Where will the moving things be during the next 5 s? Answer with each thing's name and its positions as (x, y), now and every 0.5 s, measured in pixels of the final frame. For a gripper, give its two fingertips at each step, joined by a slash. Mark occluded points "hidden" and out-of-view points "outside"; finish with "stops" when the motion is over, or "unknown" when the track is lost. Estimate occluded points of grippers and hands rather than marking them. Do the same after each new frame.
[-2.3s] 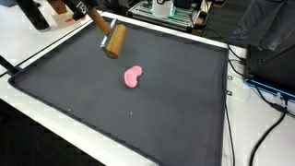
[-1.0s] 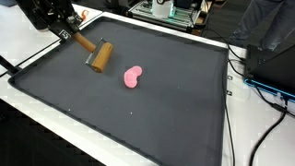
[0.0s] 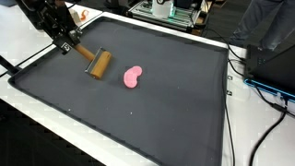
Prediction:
wooden hand roller: (93, 60) (91, 63) (91, 66) (100, 60) (109, 53) (118, 51) (125, 53) (128, 56) (132, 59) (139, 58) (145, 58)
gripper: (71, 48)/(78, 45) (68, 50)/(75, 47) (67, 52)/(76, 50) (71, 46)/(82, 43) (84, 33)/(98, 30) (101, 31)/(116, 29) (103, 30)/(118, 29) (105, 33)/(121, 34) (123, 39)/(138, 41) (138, 36)/(152, 40) (149, 38)/(161, 42)

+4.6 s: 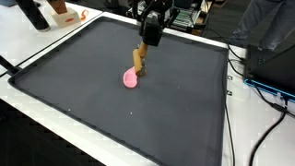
wooden hand roller: (141, 57) (147, 58) (149, 59) (151, 60) (153, 60) (153, 61) (153, 61) (152, 60) (151, 58) (149, 51) (146, 44)
gripper: (141, 36)/(154, 40) (151, 39)/(162, 43) (155, 41)/(165, 44) (156, 42)/(166, 45) (158, 43)/(167, 46) (158, 45)/(167, 47) (158, 45)/(167, 47) (157, 44)/(166, 46) (155, 39)/(166, 41) (148, 30)/(160, 33) (135, 20)/(149, 23)

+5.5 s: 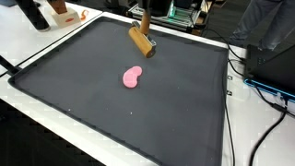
wooden hand roller: (143, 36) (146, 33) (148, 38) (148, 43) (144, 50) (141, 58) (139, 62) (139, 64) (136, 66) (133, 69) (131, 71)
gripper: (142, 9)/(156, 9) (144, 6)/(158, 5) (144, 6)/(158, 5) (147, 28)/(159, 24) (140, 41)/(151, 36) (134, 47)/(144, 41) (132, 52)/(142, 46) (131, 54)/(142, 48) (129, 56)/(140, 50) (126, 57)/(136, 52) (124, 59)/(135, 53)

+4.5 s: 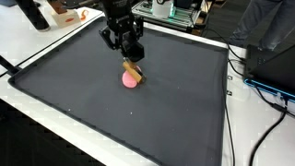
wooden hand roller: (133, 69) (131, 71) (130, 73) (129, 73) (128, 73) (129, 70) (131, 67) (132, 64) (131, 61) (130, 57) (126, 53)
gripper: (126, 57)/(136, 52) (124, 59)/(135, 53) (123, 60)/(134, 55) (120, 61)/(132, 57) (121, 60)/(132, 55) (123, 57)/(133, 51) (119, 54)/(129, 48) (122, 50)/(131, 44) (127, 48)/(136, 41) (120, 45)/(129, 39) (101, 30)/(115, 25)

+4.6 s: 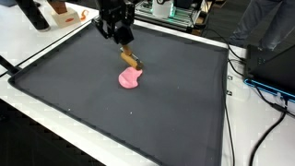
wooden hand roller: (130, 56) (125, 52) (119, 48) (117, 41) (104, 26) (92, 39) (88, 43) (87, 46) (88, 48) (90, 49) (92, 49)
gripper: (117, 43)/(126, 37) (98, 26)/(112, 22) (96, 23)/(111, 19) (96, 19)/(111, 14) (80, 4)/outside (68, 19)/(79, 15) (65, 25)/(74, 21) (65, 29)/(72, 25) (67, 31)/(74, 27) (68, 32)/(76, 28) (69, 32)/(78, 28)

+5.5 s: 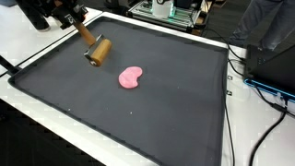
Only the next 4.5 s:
wooden hand roller: (94, 45) (105, 43) (116, 41) (124, 39) (132, 43) (140, 50) (151, 55) (155, 59) (155, 61) (156, 61)
gripper: (70, 26)/(82, 22) (77, 17)/(92, 12) (93, 16)/(109, 11) (105, 15)/(120, 10) (105, 15)/(121, 11) (125, 26)/(141, 24) (146, 30)/(160, 31) (156, 37)/(168, 40) (160, 38)/(171, 43) (163, 39)/(173, 45)

